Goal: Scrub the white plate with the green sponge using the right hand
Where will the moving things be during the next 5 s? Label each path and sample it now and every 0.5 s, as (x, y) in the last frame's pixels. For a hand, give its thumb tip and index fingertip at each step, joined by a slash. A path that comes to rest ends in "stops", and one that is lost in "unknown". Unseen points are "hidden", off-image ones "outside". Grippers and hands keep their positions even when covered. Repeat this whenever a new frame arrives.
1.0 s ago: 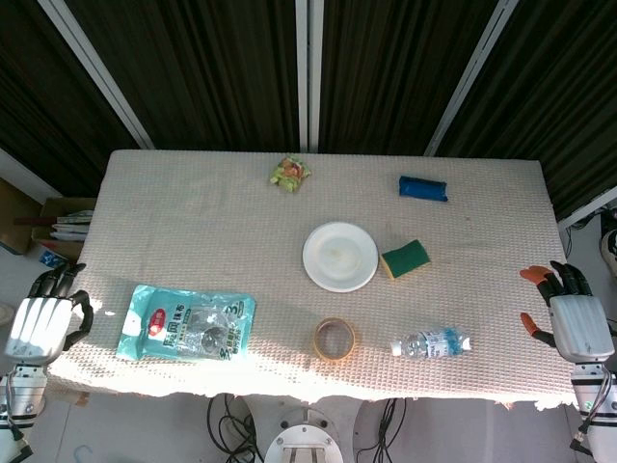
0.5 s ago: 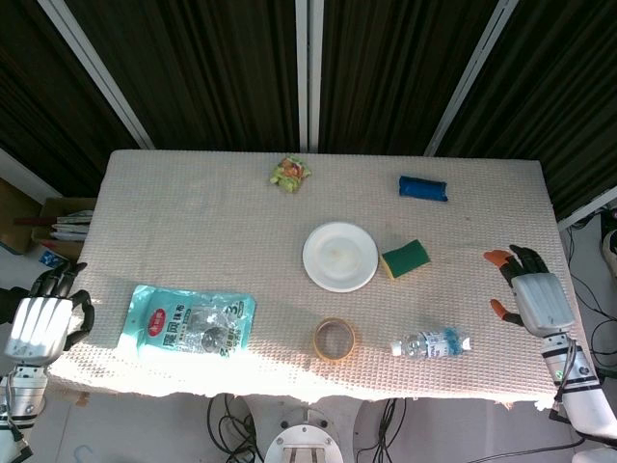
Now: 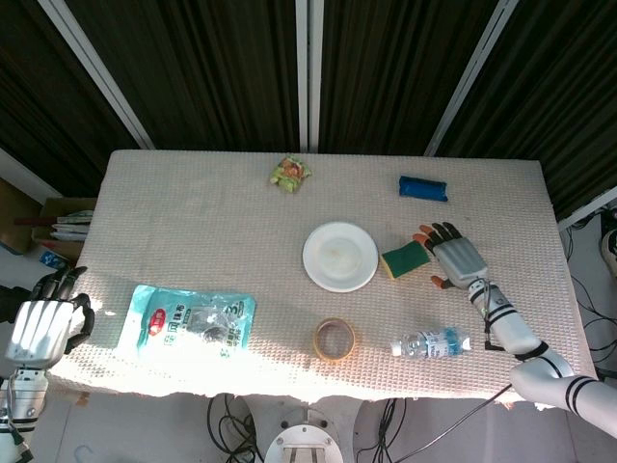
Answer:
green and yellow sponge: (405, 259) (404, 260) (402, 259) (380, 245) (340, 250) (348, 244) (353, 253) (335, 242) (343, 253) (331, 241) (329, 239)
white plate: (340, 257) (340, 257) (340, 257) (340, 257) (342, 256) (350, 254) (353, 253) (341, 252) (341, 252) (330, 243) (328, 242)
right hand: (432, 278)/(414, 236) (416, 273)/(404, 246) (413, 264)/(403, 245) (392, 247)/(380, 231) (349, 252)/(337, 236) (357, 248)/(346, 232) (362, 258)/(350, 242) (345, 247)/(335, 231) (349, 256)/(338, 239) (337, 244)/(326, 227) (335, 243)/(324, 226)

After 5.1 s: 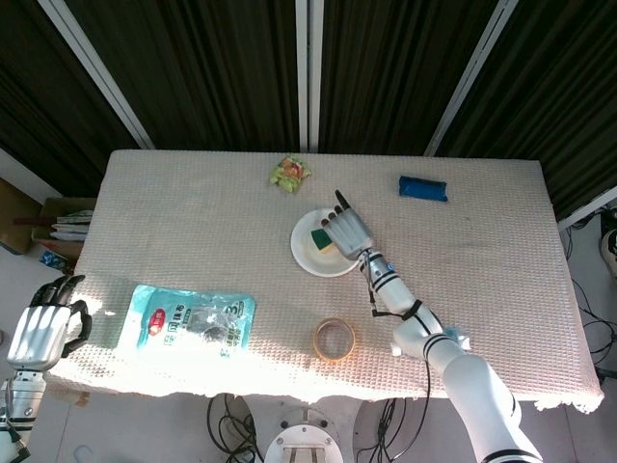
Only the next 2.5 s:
green and yellow sponge: (328, 238) (328, 236) (318, 250) (330, 268) (387, 243) (390, 249)
white plate: (327, 242) (323, 256) (323, 259) (334, 269) stops
left hand: (71, 307)/(84, 277) (74, 307)/(88, 276) (71, 308)/(84, 278) (75, 307)/(89, 276) (81, 305)/(96, 273) (81, 305)/(95, 272)
right hand: (335, 242)/(324, 226) (336, 241)/(326, 224) (325, 254)/(313, 237) (337, 272)/(325, 254) (398, 251)/(387, 229) (399, 260)/(381, 216)

